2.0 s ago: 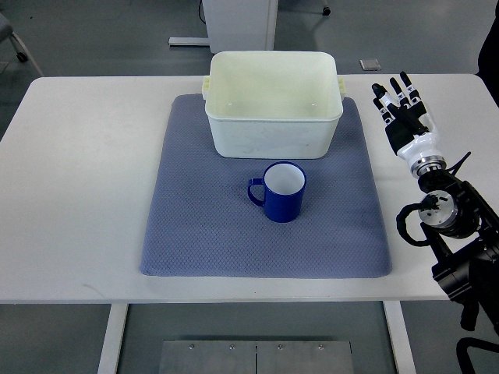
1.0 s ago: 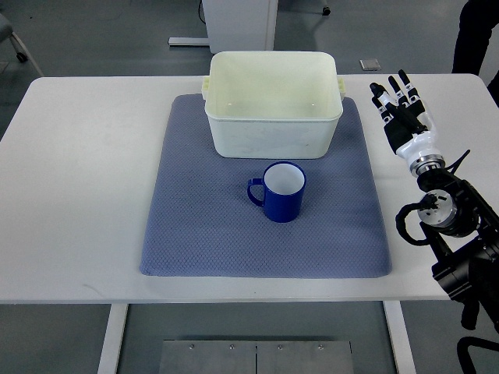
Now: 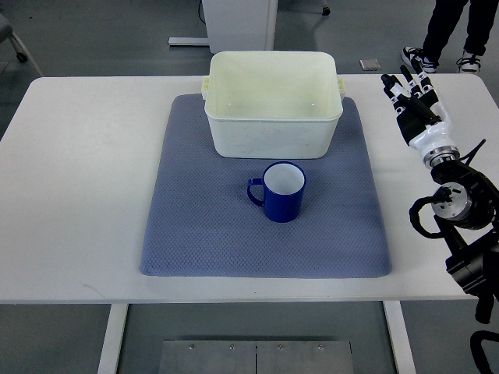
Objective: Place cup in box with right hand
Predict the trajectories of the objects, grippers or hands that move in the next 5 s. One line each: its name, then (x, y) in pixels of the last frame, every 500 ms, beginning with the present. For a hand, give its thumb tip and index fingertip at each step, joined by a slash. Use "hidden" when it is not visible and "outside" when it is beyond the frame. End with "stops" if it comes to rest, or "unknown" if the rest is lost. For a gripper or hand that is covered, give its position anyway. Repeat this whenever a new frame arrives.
right robot hand: (384, 76)/(386, 90) (367, 51)/(366, 48) (340, 62)/(335, 41) (300, 121)/(292, 82) (283, 160)/(275, 117) (282, 173)/(278, 131) (283, 183)/(281, 141) (280, 196)/(279, 154) (274, 207)/(276, 159) (267, 212)/(269, 161) (265, 201)/(262, 159)

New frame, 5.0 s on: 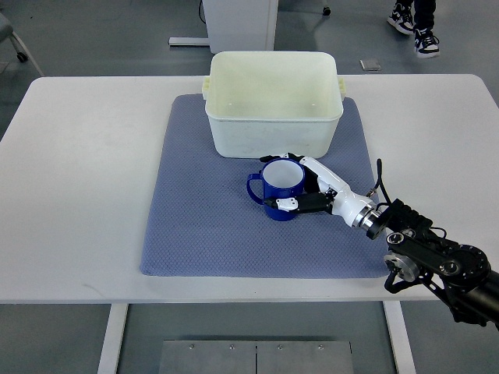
blue mug with white interior: (281, 189) (292, 179) (332, 157) (369, 124) (355, 70) (323, 53) (307, 68) (300, 76) (298, 83) (291, 105) (281, 115)
right robot hand: (265, 202)/(261, 159) (276, 190)/(274, 148) (315, 170)/(312, 125) (351, 138)/(348, 91) (334, 82)/(334, 32) (299, 59)/(305, 16) (284, 70)/(293, 34) (277, 79)/(286, 43) (276, 90)/(285, 51) (274, 91)/(306, 65) (315, 63)/(347, 44)

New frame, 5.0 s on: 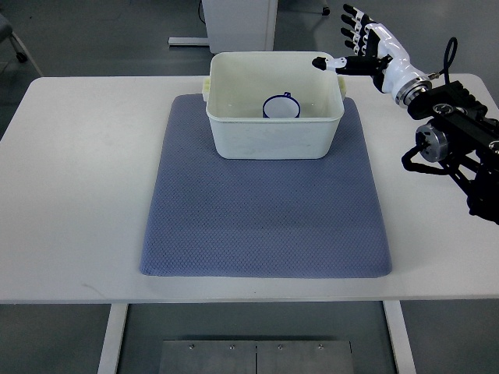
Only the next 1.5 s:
right robot hand: (314, 62)/(346, 43) (344, 74)/(367, 66) (375, 86)/(388, 90) (405, 97)/(409, 113)

